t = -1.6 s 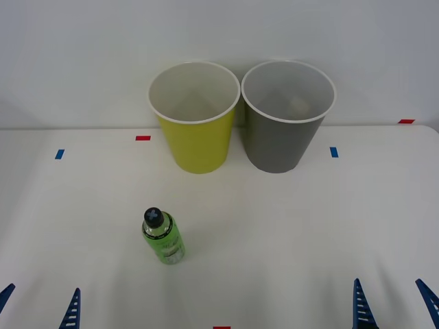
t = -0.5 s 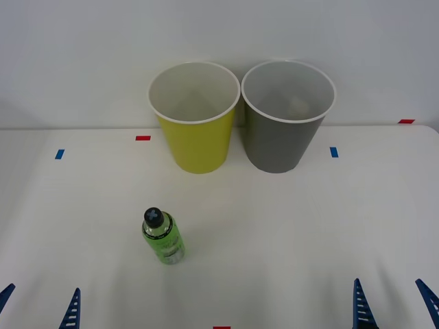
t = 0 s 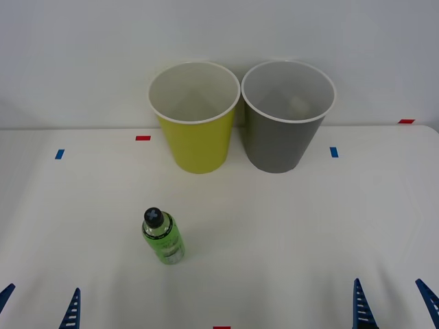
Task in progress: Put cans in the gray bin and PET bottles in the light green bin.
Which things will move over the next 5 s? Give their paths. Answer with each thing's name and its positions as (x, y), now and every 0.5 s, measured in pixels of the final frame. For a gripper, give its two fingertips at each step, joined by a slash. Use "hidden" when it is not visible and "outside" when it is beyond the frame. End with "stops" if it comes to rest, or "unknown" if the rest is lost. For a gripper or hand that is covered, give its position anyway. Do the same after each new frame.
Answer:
robot's left gripper: (75, 292)/(15, 287) (75, 292)/(15, 287) (75, 292)/(15, 287) (75, 292)/(15, 287) (80, 295)/(21, 290) (97, 292)/(46, 272) (135, 285)/(93, 255) (153, 268)/(115, 239) (167, 262)/(129, 231) (181, 258)/(145, 225) (188, 247)/(153, 215)

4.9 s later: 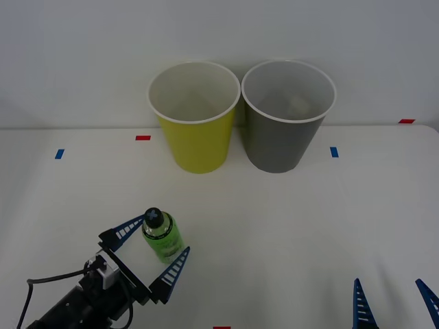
green-labeled PET bottle: (164, 237) (164, 238) (165, 238) (168, 233) (172, 228) (161, 209) (148, 188) (138, 131) (149, 87) (162, 44) (171, 34)
robot's left gripper: (186, 249)/(151, 217) (194, 238)/(158, 208) (189, 228)/(170, 211) (183, 223)/(176, 217) (187, 218)/(181, 212) (183, 199)/(177, 193) (168, 177)/(160, 170) (158, 124)/(150, 116) (166, 61)/(157, 54) (179, 17)/(169, 12) (194, 7)/(185, 4)

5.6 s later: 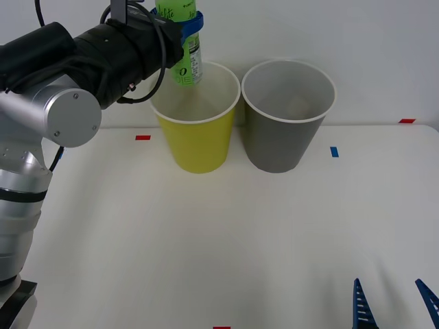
green-labeled PET bottle: (180, 31) (191, 30) (198, 87) (197, 128) (194, 129) (190, 121) (187, 115) (188, 120) stops
robot's left gripper: (195, 13)/(186, 11) (208, 13)/(196, 9) (210, 24)/(165, 7) (165, 68)/(117, 48) (141, 104)/(92, 86) (124, 148)/(70, 129) (118, 188)/(66, 172) (109, 235)/(58, 222) (100, 262)/(46, 251) (91, 291)/(33, 280) (92, 297)/(34, 285)

